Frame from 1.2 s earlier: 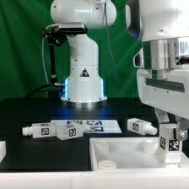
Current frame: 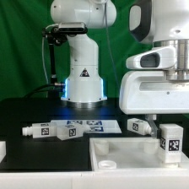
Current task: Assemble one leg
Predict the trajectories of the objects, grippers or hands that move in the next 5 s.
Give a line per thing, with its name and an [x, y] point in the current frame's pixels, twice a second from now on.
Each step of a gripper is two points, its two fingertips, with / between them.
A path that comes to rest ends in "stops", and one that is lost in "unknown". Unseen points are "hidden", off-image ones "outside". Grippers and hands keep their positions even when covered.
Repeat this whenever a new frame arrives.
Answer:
gripper: [159, 139]/outside [166, 138]/[183, 138] [168, 137]/[182, 140] [168, 136]/[183, 142] [153, 140]/outside [151, 141]/[187, 140] [161, 140]/[178, 141] [162, 138]/[174, 142] [162, 139]/[171, 142] [148, 138]/[184, 142] [150, 139]/[187, 140]

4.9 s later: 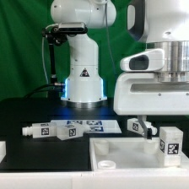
gripper: [151, 139]/[187, 139] [158, 139]/[180, 140] [166, 138]/[178, 142] [168, 138]/[174, 142] [158, 140]/[187, 147] [154, 142]/outside [152, 143]/[183, 144] [159, 143]/[176, 144] [164, 141]/[174, 145] [167, 141]/[172, 146] [170, 142]/[169, 147]

